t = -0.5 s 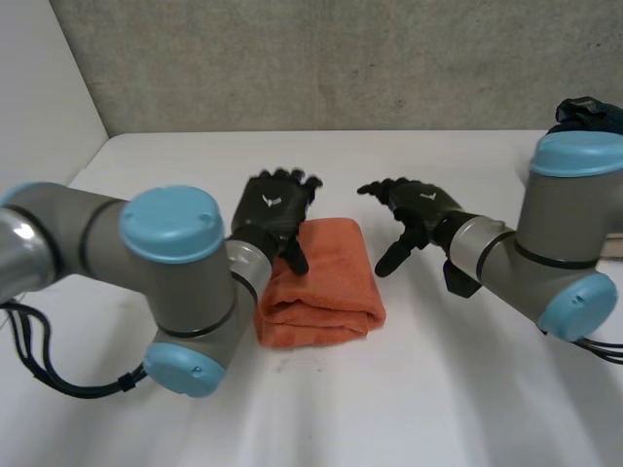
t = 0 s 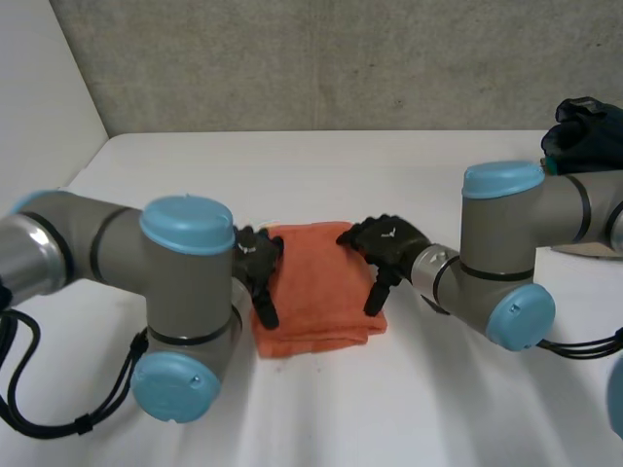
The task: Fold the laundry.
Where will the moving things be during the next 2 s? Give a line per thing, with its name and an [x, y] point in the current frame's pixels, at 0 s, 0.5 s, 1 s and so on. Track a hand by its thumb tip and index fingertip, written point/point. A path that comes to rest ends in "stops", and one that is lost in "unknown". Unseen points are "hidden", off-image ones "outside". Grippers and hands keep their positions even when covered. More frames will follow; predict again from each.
folded orange towel: [316, 288] [308, 279] [299, 270] [389, 118] [551, 69]
left robot hand: [272, 325]/[279, 241] [294, 290]/[325, 199] [316, 255]/[371, 157] [312, 209]/[366, 100] [315, 206]/[365, 96]
right robot hand: [370, 312]/[339, 241] [342, 291]/[329, 241] [313, 269]/[319, 241] outside outside

